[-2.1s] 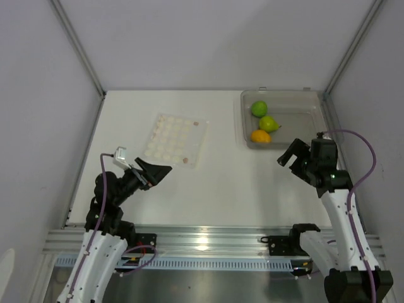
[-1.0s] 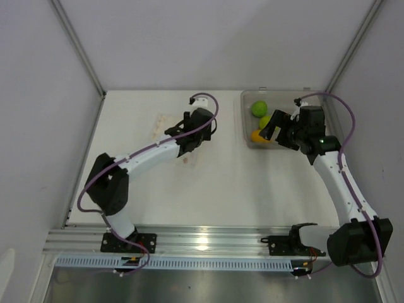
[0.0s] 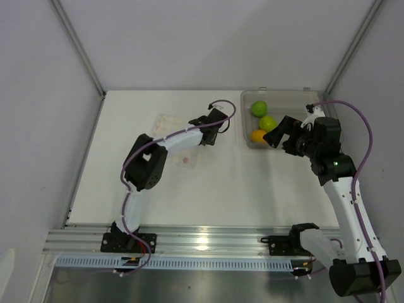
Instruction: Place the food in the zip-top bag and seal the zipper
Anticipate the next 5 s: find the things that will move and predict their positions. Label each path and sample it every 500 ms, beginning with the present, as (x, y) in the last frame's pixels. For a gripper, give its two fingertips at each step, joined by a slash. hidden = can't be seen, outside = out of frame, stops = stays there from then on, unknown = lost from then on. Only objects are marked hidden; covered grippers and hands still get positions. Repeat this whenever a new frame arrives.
clear zip-top bag with white dots: (176, 140) (176, 140) (176, 140) (176, 140) (177, 140) (178, 142) (180, 145) (180, 145) (180, 145) (180, 146) (180, 150)
robot's left gripper: (200, 137)/(207, 139) (199, 139)/(204, 141) (199, 141)/(206, 144) (196, 149)/(203, 151) (199, 156)/(201, 157) (199, 159)/(199, 159) (208, 164)/(208, 164) (188, 168)/(203, 170) (187, 168)/(201, 170) (194, 170)/(201, 171) (198, 171)/(198, 171)
robot's right gripper: (265, 136)/(283, 142) (266, 136)/(284, 143) (268, 136)/(285, 143) (269, 136)/(287, 143) (270, 137)/(288, 143) (269, 139)/(287, 146) (245, 157)/(260, 163) (237, 159)/(251, 165) (241, 157)/(255, 163) (243, 156)/(257, 162) (239, 161)/(254, 168)

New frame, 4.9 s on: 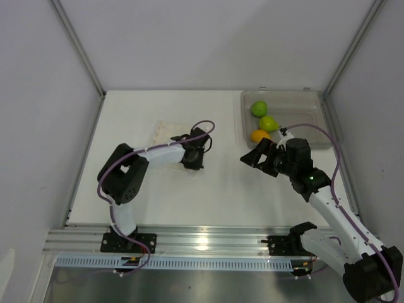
clear zip-top bag with white dots: (178, 148) (190, 165) (197, 166) (198, 167) (198, 169) (200, 174) (202, 176) stops
robot's left gripper: (197, 170)/(197, 170) (202, 191)/(202, 191) (209, 189)/(209, 189) (210, 188)/(210, 188) (212, 185)/(212, 185) (207, 177)/(215, 179) (212, 176)/(220, 179) (215, 175)/(224, 178) stops
robot's right gripper: (241, 158)/(256, 165) (233, 165)/(246, 171) (227, 162)/(233, 165) (222, 163)/(228, 166) (218, 172)/(218, 172) (219, 170)/(219, 170) (221, 170)/(221, 170) stops

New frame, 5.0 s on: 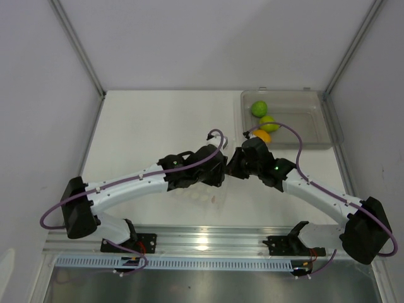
clear zip-top bag with white dots: (203, 175) (204, 174) (203, 164) (203, 153) (204, 152) (205, 150) (206, 147) stops
robot's left gripper: (214, 175)/(224, 178) (216, 175)/(220, 177) (207, 160)/(207, 160) (201, 142)/(201, 142) (205, 148)/(205, 148) (206, 142)/(206, 142) (209, 139)/(209, 139) (211, 140)/(211, 140) stops
robot's right gripper: (223, 171)/(223, 171) (223, 171)/(223, 171) (229, 169)/(229, 169) (225, 156)/(225, 156) (224, 149)/(234, 151) (234, 131)/(252, 136) (258, 125)/(277, 132) (254, 133)/(273, 136) (252, 137)/(267, 138) (252, 139)/(267, 141) (252, 142)/(266, 143)

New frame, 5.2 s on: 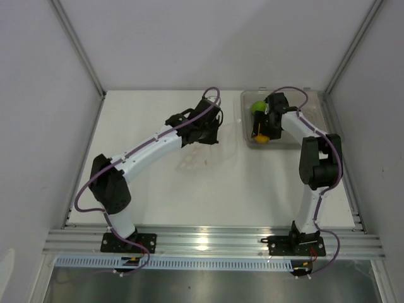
clear zip-top bag with white dots: (210, 146) (213, 145) (216, 147) (217, 149) (219, 150) (221, 155) (223, 156) (223, 154) (223, 152) (225, 150) (229, 149)
orange fruit: (261, 135) (254, 126) (241, 130) (236, 136) (237, 143) (238, 146) (238, 148) (228, 152) (218, 155) (216, 155) (222, 155)
robot's left gripper: (214, 140)/(214, 140) (219, 137)/(219, 137) (222, 139)/(222, 139) (225, 139)/(225, 139) (226, 140)/(226, 140) (226, 144)/(226, 144) (228, 147)/(228, 147) (228, 143)/(228, 143) (224, 140)/(224, 140) (222, 136)/(222, 136) (226, 138)/(226, 138)
robot's right gripper: (253, 137)/(267, 139) (246, 126)/(261, 128) (233, 130)/(248, 131) (227, 136)/(241, 138) (229, 142)/(244, 145) (229, 146)/(244, 149) (230, 148)/(246, 151) (227, 144)/(248, 147) (249, 121)/(270, 127) (264, 109)/(282, 116) (262, 119)/(280, 120)

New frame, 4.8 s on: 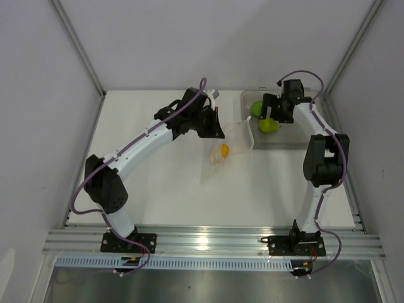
clear zip-top bag with white dots: (228, 148) (231, 150) (231, 150) (229, 150) (229, 150) (229, 150) (230, 153) (230, 154) (229, 156) (227, 157) (225, 157)
orange fruit: (220, 153) (225, 157) (225, 157) (224, 158) (223, 157) (223, 158) (223, 160) (222, 160) stops
yellow-green pear: (269, 124) (269, 124) (267, 126) (264, 130) (262, 131) (261, 131) (260, 130) (266, 124) (264, 125) (249, 132) (240, 144)
robot's right gripper: (261, 118)/(279, 121) (262, 117)/(280, 116) (256, 120)/(273, 118) (252, 133)/(269, 134) (251, 133)/(268, 135) (253, 130)/(270, 133) (253, 129)/(265, 132) (261, 117)/(275, 120) (258, 123)/(274, 125) (235, 133)/(251, 132) (231, 142)/(247, 142)

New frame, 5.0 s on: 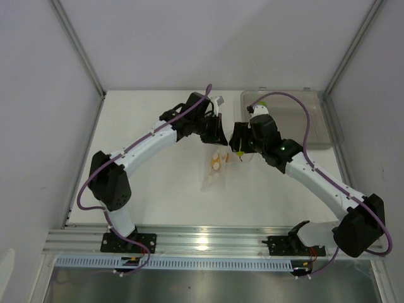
clear zip-top bag with white dots: (225, 157) (224, 157) (222, 157) (228, 155) (233, 150) (235, 136) (228, 135) (215, 138) (215, 139) (222, 140) (220, 140)
orange fruit: (220, 162) (215, 159) (211, 158) (219, 163) (227, 162) (234, 147) (229, 149) (205, 151) (203, 153) (215, 155) (211, 153)
yellow-green pear: (240, 145) (234, 150) (230, 152) (233, 149) (230, 144) (230, 129) (229, 136) (212, 140) (210, 141) (223, 140) (219, 139)
robot's left gripper: (227, 144)/(227, 144) (227, 144)/(227, 144) (227, 144)/(227, 144) (229, 141)/(229, 141) (223, 128)/(223, 128) (216, 131)/(216, 131) (215, 126)/(215, 126) (211, 123)/(211, 123) (212, 125)/(212, 125) stops
robot's right gripper: (231, 142)/(247, 142) (229, 143)/(248, 142) (229, 138)/(251, 137) (250, 126)/(272, 130) (259, 128)/(279, 136) (254, 108)/(270, 115) (240, 102)/(256, 104) (264, 94)/(280, 103) (257, 108)/(273, 114) (252, 108)/(268, 114) (248, 108)/(262, 113)

